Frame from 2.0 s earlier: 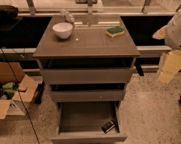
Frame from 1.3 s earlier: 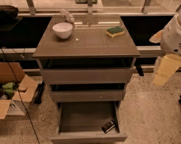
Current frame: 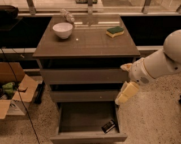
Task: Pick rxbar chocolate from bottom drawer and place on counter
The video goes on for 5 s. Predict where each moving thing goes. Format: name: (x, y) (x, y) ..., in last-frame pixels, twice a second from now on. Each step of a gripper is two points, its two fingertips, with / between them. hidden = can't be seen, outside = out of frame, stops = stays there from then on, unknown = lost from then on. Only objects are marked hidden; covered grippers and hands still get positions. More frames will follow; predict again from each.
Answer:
robot gripper: (121, 67)/(117, 103) (119, 70)/(113, 105) (117, 78)/(110, 110) (113, 87)/(107, 116) (110, 96)/(104, 122) (109, 98)/(103, 123) (106, 104)/(99, 126) (107, 107)/(99, 127) (110, 112)/(101, 126) (107, 116)/(98, 128) (104, 116)/(94, 128)

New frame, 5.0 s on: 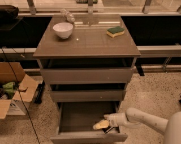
robot gripper: (104, 116)/(94, 128) (104, 114)/(92, 127) (103, 111)/(92, 126) (103, 111)/(94, 127) (103, 110)/(96, 128) (104, 110)/(100, 130) (107, 110)/(105, 131) (106, 111)/(104, 132) (107, 111)/(104, 132) (110, 110)/(106, 130) (113, 109)/(108, 130)

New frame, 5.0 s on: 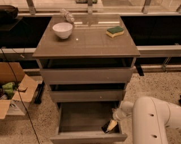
black rxbar chocolate bar: (109, 127) (109, 127) (109, 127) (109, 127) (109, 127) (108, 125) (108, 123) (107, 121) (105, 120) (103, 117) (102, 113)
robot gripper: (113, 109)/(108, 130) (113, 110)/(109, 130) (112, 112)/(108, 131) (111, 114)/(108, 132) (111, 116)/(108, 132) (110, 118)/(107, 130) (109, 121)/(107, 127) (107, 119)/(105, 125) (105, 118)/(104, 123) (104, 114)/(102, 120) (102, 111)/(100, 115)

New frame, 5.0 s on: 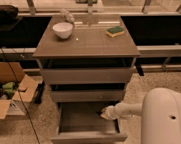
black rxbar chocolate bar: (102, 113) (101, 108) (99, 102) (97, 98) (95, 95) (91, 93) (86, 91) (79, 79) (78, 57) (79, 38) (84, 30)
robot gripper: (102, 111)/(100, 115) (101, 106)/(100, 111) (100, 99)/(98, 104) (98, 96)/(97, 101) (96, 93)/(95, 98) (91, 90)/(92, 97) (85, 88)/(87, 94) (80, 75)/(82, 82) (78, 52)/(80, 61) (79, 33)/(81, 43) (84, 26)/(85, 35)

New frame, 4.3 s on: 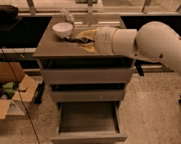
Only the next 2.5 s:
black rxbar chocolate bar: (78, 40) (82, 33) (87, 25) (91, 22) (95, 30) (97, 35)
robot gripper: (78, 35)/(79, 45) (83, 29)/(84, 37) (88, 22)/(88, 29) (92, 19)/(93, 26) (96, 26)/(96, 33) (98, 32)/(98, 38)

